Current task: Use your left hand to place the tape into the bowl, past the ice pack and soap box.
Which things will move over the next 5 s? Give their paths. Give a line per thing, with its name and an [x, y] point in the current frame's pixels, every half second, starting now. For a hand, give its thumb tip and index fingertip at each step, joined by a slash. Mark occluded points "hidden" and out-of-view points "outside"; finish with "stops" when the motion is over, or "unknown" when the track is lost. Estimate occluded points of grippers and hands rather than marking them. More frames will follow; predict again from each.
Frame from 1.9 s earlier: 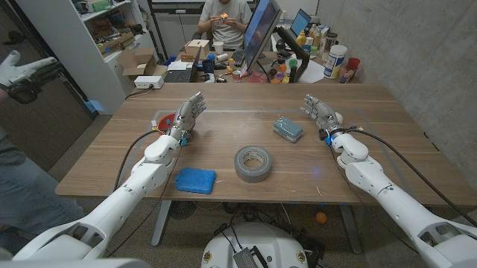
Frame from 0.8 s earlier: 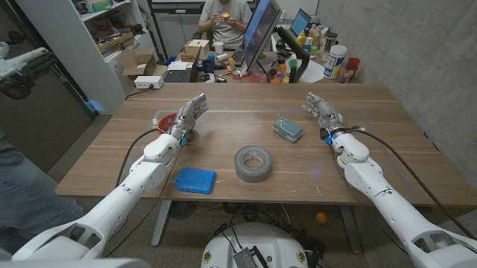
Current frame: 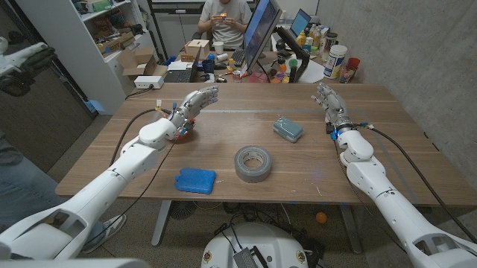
left robot hand: [217, 100]/[218, 87] [215, 103]/[218, 91] [214, 107]/[218, 95] [213, 111]/[218, 100] [213, 116]/[220, 104] [214, 121]/[223, 109] [218, 128]/[230, 117] [221, 136]/[235, 126] [222, 140]/[239, 132] [223, 144]/[243, 135] [223, 148]/[245, 140]

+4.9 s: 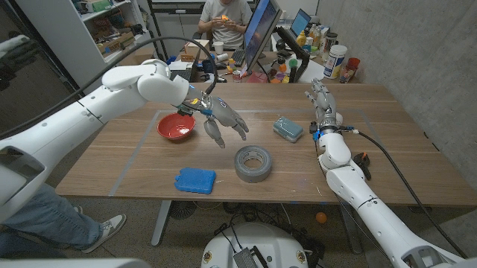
grey duct tape roll: [253, 164] [253, 164] [253, 164] [253, 164] [253, 164] [253, 164] [253, 164] [253, 164] [254, 162] [257, 160] [260, 157]
left robot hand: [224, 147]/[245, 139] [222, 153]/[244, 145] [222, 156]/[243, 149] [224, 157]/[245, 149] [227, 158]/[246, 149] [229, 159]/[248, 150] [230, 163]/[252, 153] [232, 166]/[254, 160] [234, 167]/[255, 162] [238, 165]/[256, 159] [242, 164]/[258, 157]
right robot hand: [306, 92]/[315, 79] [308, 89]/[317, 76] [308, 85]/[317, 71] [309, 82]/[318, 69] [309, 80]/[319, 66] [310, 77]/[320, 63] [309, 77]/[319, 64] [309, 77]/[319, 64] [310, 77]/[320, 63] [312, 75]/[322, 61] [314, 73]/[325, 59]

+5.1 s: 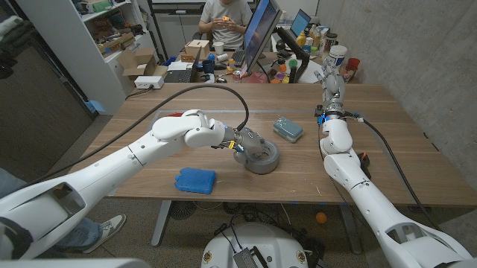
grey duct tape roll: [261, 156] [259, 154] [258, 153] [256, 151] [254, 149] [254, 143] [256, 130] [255, 117] [250, 109] [238, 102] [227, 95]
left robot hand: [243, 164]/[258, 156] [242, 162]/[257, 154] [241, 160]/[256, 152] [239, 158]/[255, 150] [238, 156]/[253, 148] [238, 150]/[252, 141] [239, 138]/[252, 128] [239, 127]/[251, 115] [233, 121]/[244, 107] [222, 114]/[232, 100] [211, 108]/[219, 94]

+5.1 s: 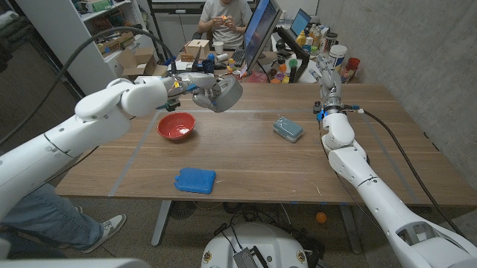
grey duct tape roll: [225, 94] [209, 98] [193, 101] [180, 103] [171, 105] [169, 109] [170, 112] [171, 115] [174, 118] [176, 121] [177, 124]
left robot hand: [209, 106]/[217, 92] [192, 110]/[200, 97] [178, 112]/[185, 99] [165, 114]/[172, 100] [157, 118]/[163, 103] [156, 121]/[162, 106] [159, 124]/[164, 109] [161, 127]/[165, 111] [164, 130]/[169, 114] [167, 133]/[171, 117] [168, 136]/[173, 120]
right robot hand: [310, 70]/[320, 56] [306, 73]/[314, 58] [304, 75]/[311, 61] [303, 78]/[310, 64] [302, 81]/[309, 68] [302, 85]/[310, 71] [304, 87]/[311, 73] [305, 88]/[312, 74] [305, 89]/[312, 75] [304, 91]/[312, 77] [304, 94]/[312, 80]

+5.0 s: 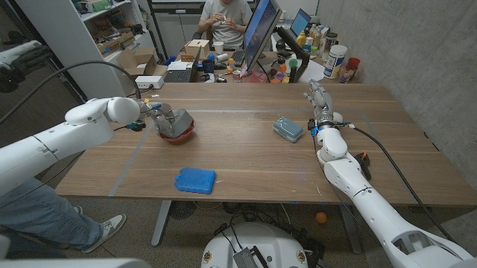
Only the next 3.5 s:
left robot hand: [168, 136]/[173, 120] [170, 135]/[175, 121] [163, 134]/[175, 121] [163, 131]/[176, 121] [162, 129]/[177, 121] [166, 115]/[178, 106] [172, 98]/[178, 86] [176, 85]/[179, 71]

